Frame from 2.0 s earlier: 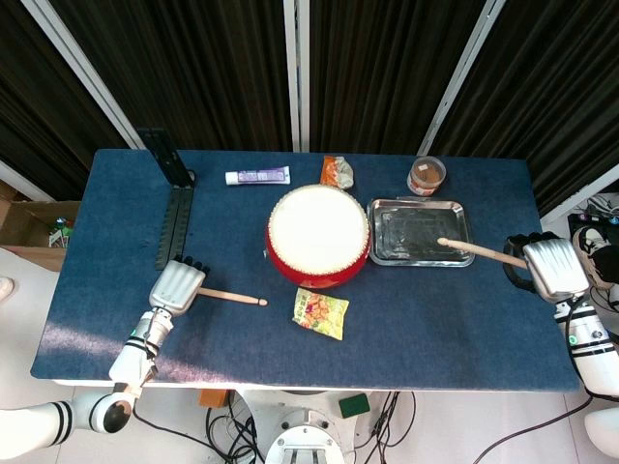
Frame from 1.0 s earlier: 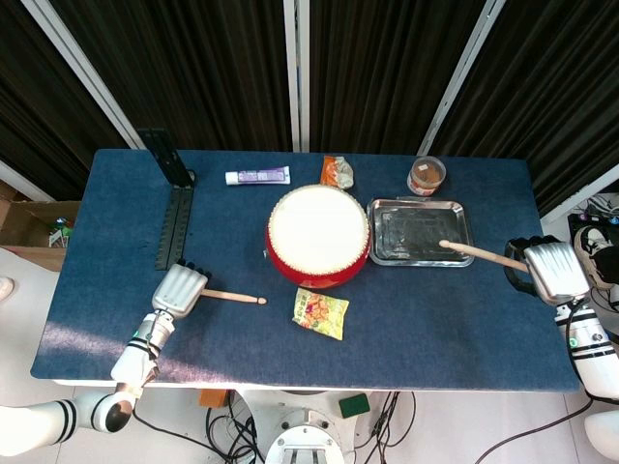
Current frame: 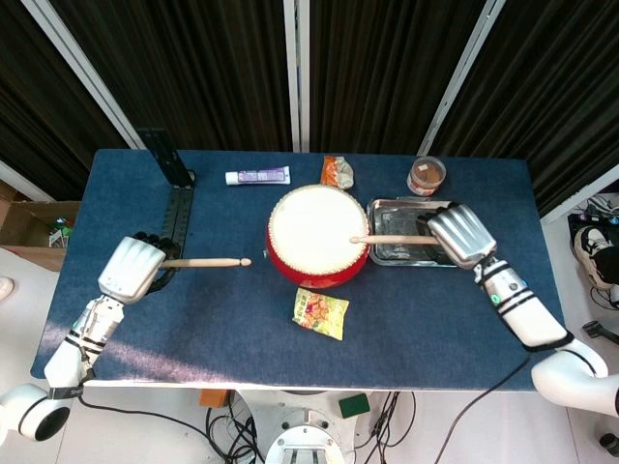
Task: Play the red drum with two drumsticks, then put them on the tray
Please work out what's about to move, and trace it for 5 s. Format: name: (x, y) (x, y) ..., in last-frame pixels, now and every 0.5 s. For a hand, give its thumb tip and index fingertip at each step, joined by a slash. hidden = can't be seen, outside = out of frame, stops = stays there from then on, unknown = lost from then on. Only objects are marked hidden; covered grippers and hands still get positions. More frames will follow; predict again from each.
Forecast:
wooden drumstick: (197, 263) (235, 240) (254, 230) (248, 225) (243, 222) (236, 225) (232, 236) (232, 239) (246, 234) (280, 237) (298, 231)
wooden drumstick: (403, 240) (381, 226) (374, 212) (372, 222) (376, 212) (402, 217) (463, 219) (427, 233) (422, 237) (427, 245) (427, 243)
left robot hand: (174, 270)/(179, 253) (209, 245)/(219, 228) (230, 232)/(241, 215) (223, 227)/(233, 207) (221, 225)/(231, 206) (213, 229)/(221, 209) (213, 242)/(218, 224) (213, 245)/(218, 227) (224, 240)/(231, 220) (259, 235)/(269, 218) (274, 232)/(284, 212)
right robot hand: (424, 245)/(421, 222) (400, 230)/(391, 206) (399, 218)/(392, 192) (391, 227)/(382, 203) (399, 218)/(390, 193) (422, 224)/(413, 202) (486, 231)/(480, 207) (444, 238)/(433, 218) (436, 238)/(427, 209) (414, 240)/(407, 199) (361, 243)/(352, 206)

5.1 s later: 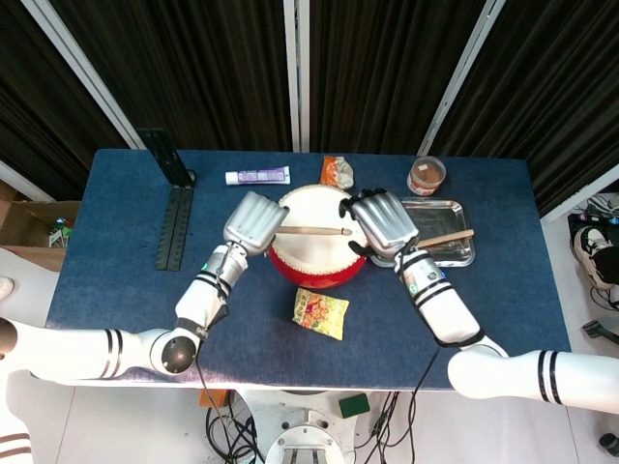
wooden drumstick: (302, 230) (304, 228) (303, 225) (303, 225) (303, 225) (302, 224) (316, 218) (385, 213) (450, 219) hidden hidden
left robot hand: (277, 232)/(287, 211) (278, 234)/(291, 207) (281, 233)/(292, 205) (284, 233)/(294, 204) (284, 234)/(294, 203) (283, 232)/(292, 201) (272, 229)/(284, 192) (234, 229)/(245, 185) (199, 237)/(206, 192) (184, 248)/(188, 203) (177, 253)/(179, 208)
right robot hand: (350, 244)/(341, 208) (327, 236)/(321, 204) (317, 238)/(313, 207) (307, 236)/(305, 210) (303, 232)/(304, 211) (303, 230)/(304, 210) (320, 225)/(322, 205) (388, 222)/(390, 201) (445, 224)/(443, 202) (441, 227)/(439, 205) (421, 226)/(418, 201)

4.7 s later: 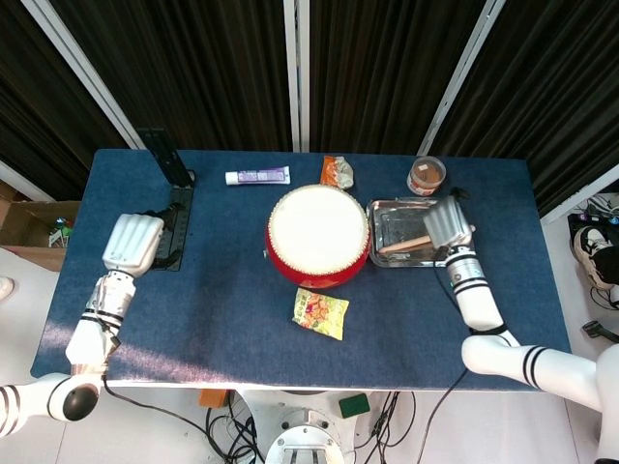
wooden drumstick: hidden hidden (454, 251) (459, 255) (462, 257) (456, 256) (446, 251) (435, 243) (429, 240) (426, 234) (428, 228)
left robot hand: (180, 251)/(183, 206) (175, 255)/(177, 209) (169, 257)/(170, 210) (154, 259)/(155, 213) (145, 263)/(146, 217) (145, 269)/(146, 222) (141, 271)/(141, 224) (138, 271)/(138, 225) (137, 273)/(136, 227) stops
right robot hand: (430, 227)/(430, 205) (415, 225)/(409, 199) (406, 223)/(398, 190) (437, 241)/(428, 198) (502, 285)/(491, 231) (468, 271)/(457, 243) (438, 266)/(428, 246) (429, 258)/(420, 237) (431, 251)/(420, 229) (421, 243)/(411, 221) (420, 237)/(414, 213)

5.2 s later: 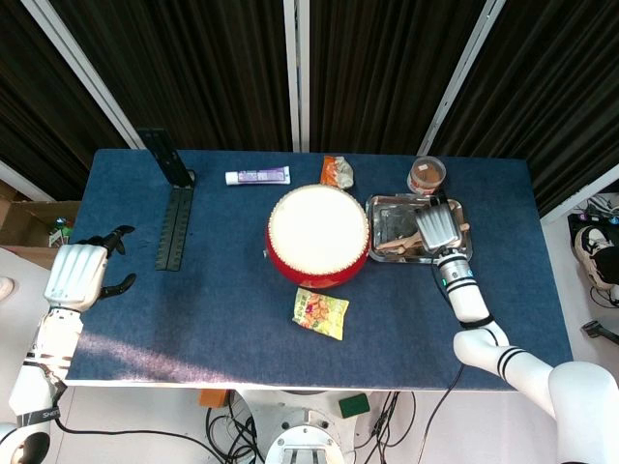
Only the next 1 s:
wooden drumstick: (429, 226) (415, 224) (415, 224)
left robot hand: (134, 276)/(134, 228) (121, 274)/(121, 227) (102, 290)/(100, 246)
right robot hand: (422, 235)/(417, 210) (433, 232)/(425, 198) (520, 279)/(532, 219)

